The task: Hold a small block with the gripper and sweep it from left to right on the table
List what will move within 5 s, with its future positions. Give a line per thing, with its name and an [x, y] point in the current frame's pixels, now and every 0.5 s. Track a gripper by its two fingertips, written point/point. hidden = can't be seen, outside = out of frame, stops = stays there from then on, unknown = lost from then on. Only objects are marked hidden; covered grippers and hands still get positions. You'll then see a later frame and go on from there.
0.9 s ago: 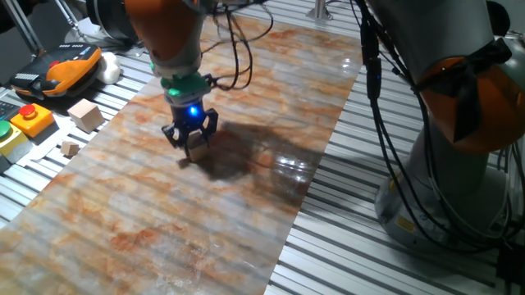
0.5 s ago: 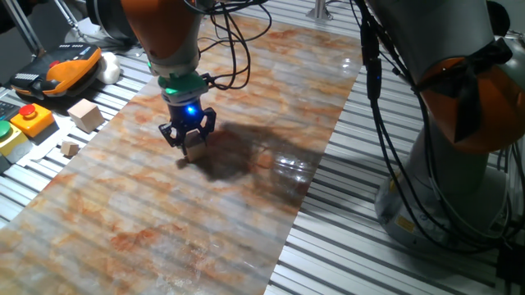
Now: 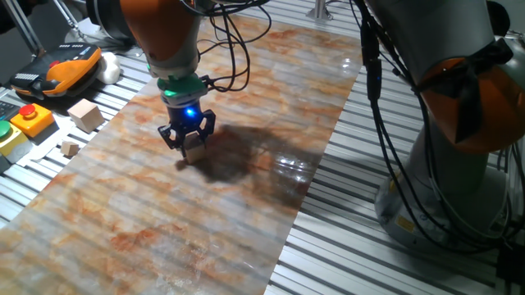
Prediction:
small wooden block: [194, 148] [193, 152] [192, 153] [190, 156] [189, 159] [188, 162] [187, 166] [186, 167] [186, 169] [185, 171] [184, 173]
gripper: [185, 153]/[201, 147] [184, 156]/[200, 149] [183, 159]/[200, 153] [181, 162]/[198, 156] [180, 165]/[198, 159] [178, 168]/[196, 162] [178, 171]/[196, 166] [177, 173]/[195, 168] [176, 175]/[194, 169] [176, 176]/[194, 171] [175, 179]/[193, 173]

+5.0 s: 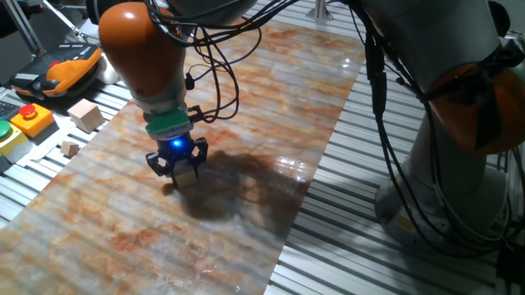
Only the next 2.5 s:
gripper: [175, 179]/[193, 173] [173, 178]/[194, 173] [167, 175]/[195, 168] [166, 169]/[195, 161] [172, 162]/[190, 157] [183, 159]/[187, 157]

